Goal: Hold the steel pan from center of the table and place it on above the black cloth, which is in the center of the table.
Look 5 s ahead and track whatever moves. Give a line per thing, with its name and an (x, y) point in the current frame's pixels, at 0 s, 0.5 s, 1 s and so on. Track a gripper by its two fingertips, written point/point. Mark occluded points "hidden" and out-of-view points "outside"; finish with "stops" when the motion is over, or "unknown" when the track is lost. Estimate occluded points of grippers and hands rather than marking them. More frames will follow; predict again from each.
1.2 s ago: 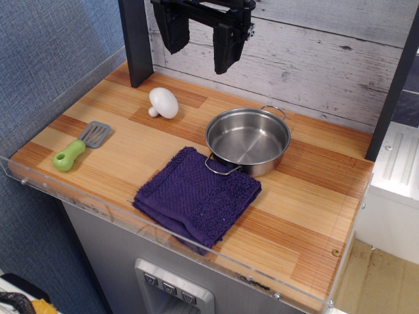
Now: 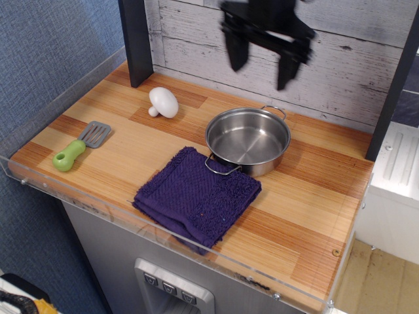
steel pan: (247, 141) (247, 141) (247, 141) (247, 141) (248, 142) (246, 137) (229, 110) (212, 83) (188, 87) (177, 127) (187, 162)
black robot gripper: (236, 71)/(280, 90) (265, 102)/(310, 122) (260, 125)/(304, 147) (256, 146)/(297, 169) (264, 157)/(294, 176) (269, 158)/(288, 172) (257, 130)/(273, 140) (245, 102)/(258, 109) (223, 108)/(234, 114) (210, 148)/(221, 154) (216, 188)/(226, 194)

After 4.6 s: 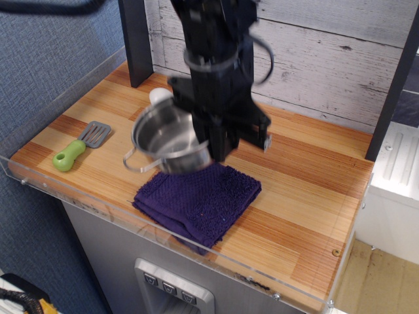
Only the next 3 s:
steel pan: (175, 135) (190, 169) (195, 181) (196, 183) stops
black robot gripper: (208, 156)/(219, 162) (218, 196)/(228, 202) (221, 209)/(230, 216) (207, 204)/(237, 222) (199, 176)/(242, 199) (198, 115)/(246, 135) (198, 53)/(249, 70)

